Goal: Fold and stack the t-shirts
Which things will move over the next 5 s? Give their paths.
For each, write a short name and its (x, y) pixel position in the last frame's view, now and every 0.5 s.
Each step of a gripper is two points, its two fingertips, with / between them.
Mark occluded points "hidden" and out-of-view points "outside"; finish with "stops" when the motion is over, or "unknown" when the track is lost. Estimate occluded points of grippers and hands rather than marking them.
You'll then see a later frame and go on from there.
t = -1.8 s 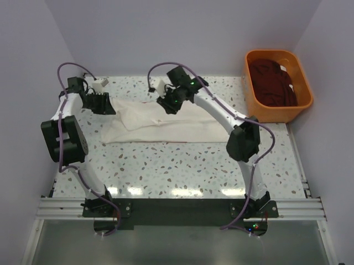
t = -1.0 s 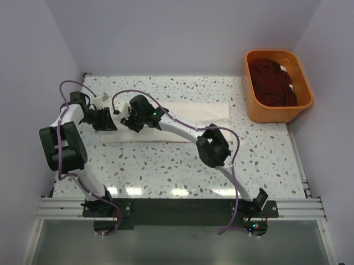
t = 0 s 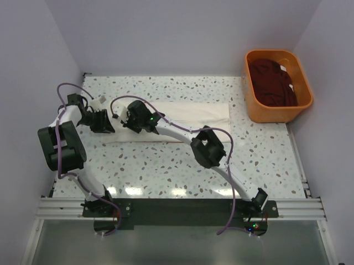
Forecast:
white t-shirt with red Coca-Cola print: (166, 121) (166, 121) (166, 121) (166, 121) (166, 122) (166, 122) (169, 124) (173, 126) (165, 130) (165, 130) (164, 147)
robot's left gripper: (111, 132)/(115, 131) (110, 134)/(115, 133) (111, 134)/(115, 133) (113, 115)/(119, 117) (119, 113)/(124, 116) (120, 119)/(124, 121) (125, 132)/(129, 133) (124, 124)/(126, 124) (125, 89)/(130, 90) (124, 103)/(129, 104) (136, 112)/(141, 113)
robot's right gripper: (129, 127)/(129, 127) (132, 125)/(132, 125) (140, 115)/(140, 115) (146, 112)/(146, 112) (151, 116)/(151, 114) (176, 93)/(179, 87) (206, 112)/(208, 109) (214, 128)/(215, 126) (201, 162)/(201, 161) (205, 159)/(205, 159) (187, 189)/(187, 189)

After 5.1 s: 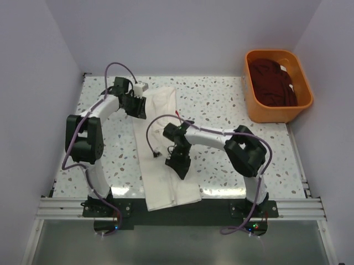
white t-shirt with red Coca-Cola print: (164, 149) (164, 148) (165, 145) (165, 145) (165, 145) (165, 145) (165, 141) (164, 138) (164, 136) (165, 132) (165, 131)
robot's left gripper: (141, 116)/(146, 117) (144, 114)/(148, 115) (148, 107)/(153, 108) (149, 101)/(154, 102) (148, 109)/(153, 110) (147, 109)/(152, 110) (149, 101)/(153, 102) (143, 103)/(148, 104) (144, 110)/(148, 111) (145, 99)/(151, 101) (127, 65)/(143, 78)
robot's right gripper: (182, 179)/(182, 178) (186, 129)/(187, 128) (189, 110)/(190, 110) (181, 107)/(184, 105) (176, 108)/(180, 107) (182, 101)/(182, 101) (184, 98)/(185, 98) (172, 107)/(172, 107) (181, 107)/(181, 107) (183, 100)/(185, 98) (179, 80)/(192, 67)

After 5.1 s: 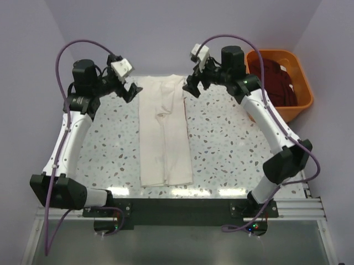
white t-shirt with red Coca-Cola print: (165, 131) (165, 131) (165, 131) (165, 132) (164, 131) (164, 119) (163, 114) stops
robot's left gripper: (128, 70)/(142, 87) (144, 166)/(141, 181) (148, 178)/(143, 189) (147, 180)/(147, 181) (149, 173)/(149, 173) (147, 138)/(147, 138) (148, 115)/(148, 115) (145, 114)/(146, 116) (135, 116)/(138, 127) (142, 142)/(143, 152) (143, 145)/(143, 145)
robot's right gripper: (182, 87)/(192, 70) (196, 187)/(191, 173) (190, 185)/(186, 177) (186, 181)/(186, 181) (186, 177)/(186, 177) (185, 136)/(185, 136) (182, 113)/(182, 113) (182, 115)/(181, 108) (184, 121)/(184, 115) (181, 148)/(180, 142) (180, 143)/(180, 143)

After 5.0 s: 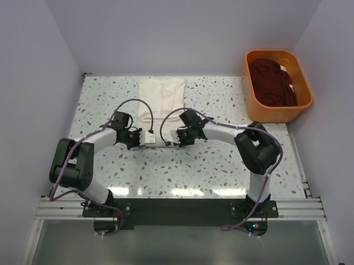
white t-shirt with red Coca-Cola print: (162, 113) (162, 105) (167, 127) (168, 148) (168, 144) (169, 140) (169, 138) (168, 138) stops
robot's left gripper: (143, 145)/(143, 145) (141, 119)/(141, 119) (141, 143)/(141, 143) (144, 141)/(144, 141) (146, 124)/(146, 124) (150, 115)/(150, 115) (151, 115)/(151, 115) (149, 119)/(149, 119) (145, 115)/(145, 115) stops
robot's right gripper: (180, 143)/(180, 143) (182, 115)/(182, 115) (192, 144)/(192, 144) (195, 144)/(195, 144) (193, 129)/(193, 129) (194, 121)/(194, 121) (191, 120)/(191, 120) (186, 119)/(186, 119) (186, 115)/(186, 115) (184, 117)/(184, 117) (183, 113)/(183, 113)

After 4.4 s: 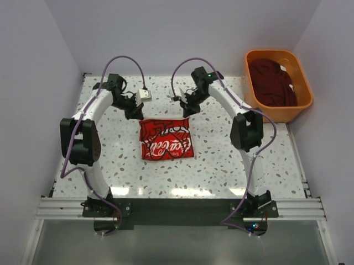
white t-shirt with red Coca-Cola print: (166, 139) (166, 137) (166, 134) (166, 132) (165, 130) (164, 130) (167, 130) (169, 131) (171, 130) (216, 146) (250, 155)
robot's left gripper: (143, 119)/(143, 119) (144, 120)/(144, 120) (137, 100)/(142, 104) (153, 118)/(157, 119) (146, 119)/(150, 118) (158, 143)/(161, 144) (148, 148)/(150, 144) (119, 116)/(127, 117) (109, 112)/(121, 114) (111, 107)/(123, 110) (113, 100)/(125, 103)
robot's right gripper: (184, 116)/(184, 116) (183, 113)/(183, 113) (183, 109)/(187, 99) (178, 108)/(181, 103) (185, 113)/(187, 113) (174, 131)/(176, 130) (182, 141)/(184, 143) (182, 122)/(190, 118) (162, 131)/(172, 122) (204, 146)/(216, 137) (244, 158)/(254, 147)

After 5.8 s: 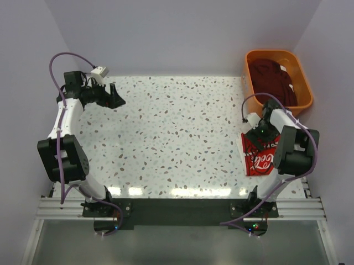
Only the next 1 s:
robot's left gripper: (112, 98)/(125, 101) (112, 96)/(125, 99) (122, 126)/(136, 130)
robot's right gripper: (259, 151)/(271, 141) (226, 121)/(238, 109) (187, 132)/(198, 122)

